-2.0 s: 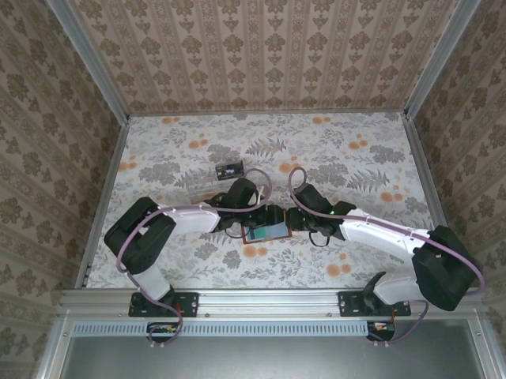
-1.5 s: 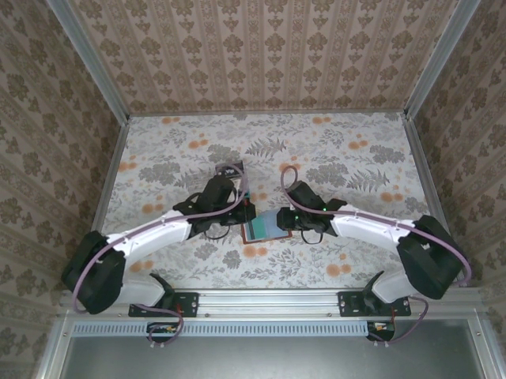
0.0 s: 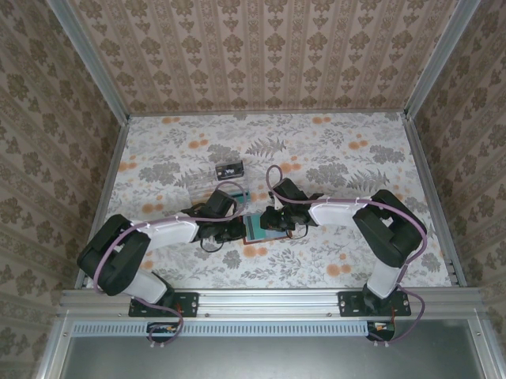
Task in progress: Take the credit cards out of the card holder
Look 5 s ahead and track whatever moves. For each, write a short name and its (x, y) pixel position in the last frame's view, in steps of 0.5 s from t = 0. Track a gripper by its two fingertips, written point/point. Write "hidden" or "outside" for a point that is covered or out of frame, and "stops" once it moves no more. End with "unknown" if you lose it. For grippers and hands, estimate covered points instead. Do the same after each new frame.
teal card with black stripe: (256, 227) (256, 227) (256, 227) (256, 227) (256, 227) (256, 227) (257, 226) (259, 226) (261, 225) (262, 225) (268, 223)

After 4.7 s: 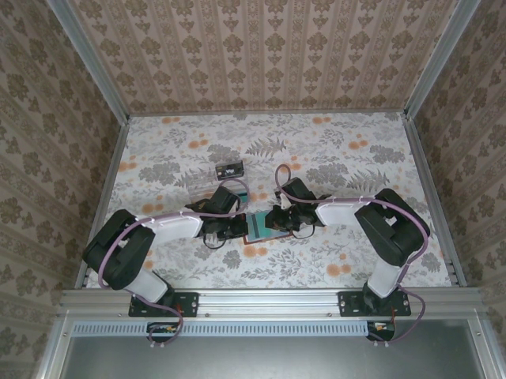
teal card with black stripe: (262, 225) (272, 222) (279, 211) (281, 190) (278, 173) (276, 169) (274, 173) (261, 181) (241, 193) hidden hidden
robot's left gripper: (246, 232)/(246, 232) (246, 232)/(246, 232) (243, 225)/(249, 224) (247, 187)/(254, 183) (264, 170)/(267, 166) (272, 166)/(272, 165) (272, 167)/(272, 167) (253, 175)/(253, 175) (240, 189)/(240, 189) (239, 196)/(239, 196) (239, 196)/(239, 196)
robot's right gripper: (265, 226)/(268, 227) (276, 224)/(276, 224) (285, 217)/(285, 217) (288, 189)/(289, 190) (285, 175)/(285, 176) (283, 170)/(284, 170) (282, 171)/(288, 175) (290, 175)/(304, 178) (298, 181)/(315, 182) (300, 182)/(319, 183) (299, 183)/(319, 184)

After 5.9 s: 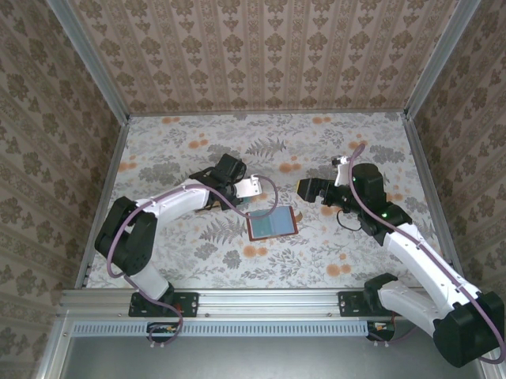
robot's left gripper: (236, 191)/(238, 197) (233, 187)/(237, 197) (218, 156)/(239, 177) (188, 167)/(216, 169) (221, 211)/(236, 208) (244, 224)/(253, 221) (249, 227)/(258, 224) (249, 229)/(258, 226) (249, 229)/(258, 226) (251, 228)/(259, 226) (252, 225)/(259, 223)
robot's right gripper: (298, 184)/(318, 186) (297, 184)/(318, 186) (290, 192)/(312, 192) (274, 200)/(297, 196) (280, 218)/(289, 217) (284, 225)/(291, 224) (282, 226)/(290, 225) (287, 224)/(296, 224) stops

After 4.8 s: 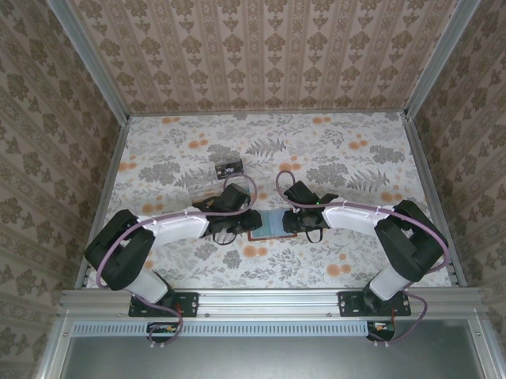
robot's left gripper: (251, 225)/(259, 223) (251, 226)/(259, 224) (250, 228)/(257, 226) (251, 227)/(259, 225) (252, 224)/(260, 223) (251, 226)/(259, 225) (251, 223)/(258, 222) (251, 225)/(258, 223) (253, 226)/(260, 225) (256, 225)/(265, 223) (271, 216)/(280, 215)

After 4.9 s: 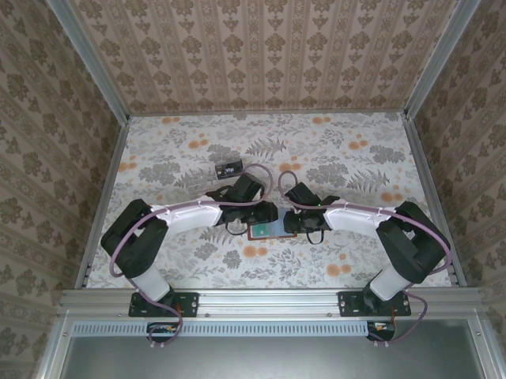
robot's left gripper: (266, 218)/(275, 217) (279, 219)/(286, 218) (264, 219)/(268, 219) (265, 220)/(269, 219) (285, 221)/(293, 219) (264, 215)/(264, 215) (254, 227)/(254, 227) stops
robot's right gripper: (288, 226)/(297, 226) (302, 214)/(311, 215) (292, 215)/(300, 216) (281, 215)/(289, 216) (299, 211)/(309, 213) (284, 217)/(289, 218) (273, 222)/(277, 223) (270, 224)/(275, 225) (269, 224)/(271, 225) (275, 223)/(276, 223) (274, 223)/(275, 224)

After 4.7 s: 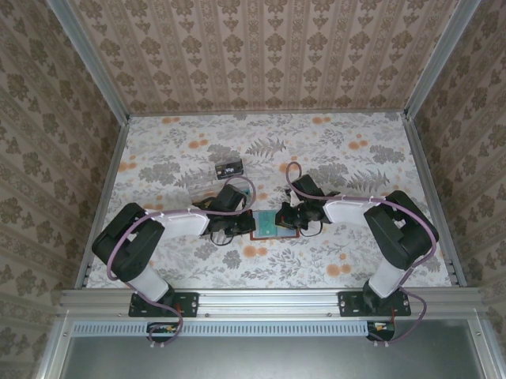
teal card with printed lettering: (267, 223) (265, 224) (265, 224) (265, 224) (267, 224) (267, 224) (273, 222) (281, 221) (286, 211) (286, 187) (277, 179)
robot's left gripper: (253, 228)/(253, 228) (251, 227)/(254, 226) (253, 226)/(254, 225) (254, 225)/(254, 225) (254, 226)/(254, 226) (254, 226)/(254, 226) (254, 226)/(254, 226) (254, 226)/(254, 226) (245, 219)/(257, 216) (250, 189)/(259, 184) (261, 184)/(265, 181)
robot's right gripper: (276, 224)/(276, 224) (273, 225)/(273, 225) (272, 226)/(272, 226) (273, 225)/(273, 225) (276, 225)/(276, 225) (272, 223)/(275, 224) (279, 223)/(279, 223) (288, 222)/(288, 222) (296, 215)/(296, 215) (292, 187)/(292, 187) (283, 175)/(284, 176)

